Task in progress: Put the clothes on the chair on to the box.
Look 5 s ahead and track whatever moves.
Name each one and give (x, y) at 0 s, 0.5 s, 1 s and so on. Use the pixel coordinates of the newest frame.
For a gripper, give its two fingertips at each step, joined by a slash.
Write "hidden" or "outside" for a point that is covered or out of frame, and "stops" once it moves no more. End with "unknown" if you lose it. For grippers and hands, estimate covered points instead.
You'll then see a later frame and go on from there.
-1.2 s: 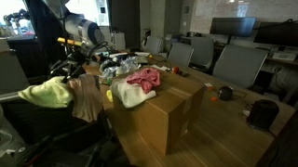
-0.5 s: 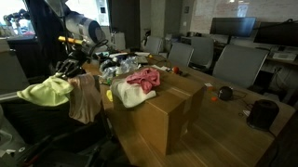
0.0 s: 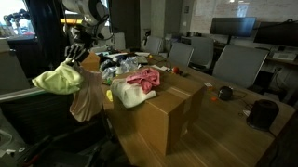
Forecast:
light green cloth: (60, 80) (69, 65) (78, 52) (89, 41) (97, 30) (106, 19) (115, 16) (122, 18) (124, 34) (125, 51) (127, 66)
peach garment: (87, 94) (94, 83) (101, 72) (110, 63) (117, 56) (125, 48) (135, 44) (141, 48) (142, 60) (143, 71) (145, 78)
gripper: (69, 67)/(67, 67) (78, 49)/(76, 48) (87, 38)/(86, 38) (98, 25)/(98, 25) (108, 13)/(108, 13) (114, 3)/(114, 3) outside (131, 3)/(130, 3) (133, 6)/(132, 7) (134, 5)/(133, 6) (134, 2)/(130, 4)

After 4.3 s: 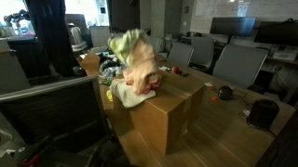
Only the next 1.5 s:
light green cloth: (125, 45) (127, 61) (128, 76) (129, 82)
peach garment: (142, 69) (144, 76) (146, 83) (147, 86)
gripper: (133, 6)/(132, 7) (135, 2)/(132, 4) (126, 2)/(118, 5) (116, 7)/(105, 11)

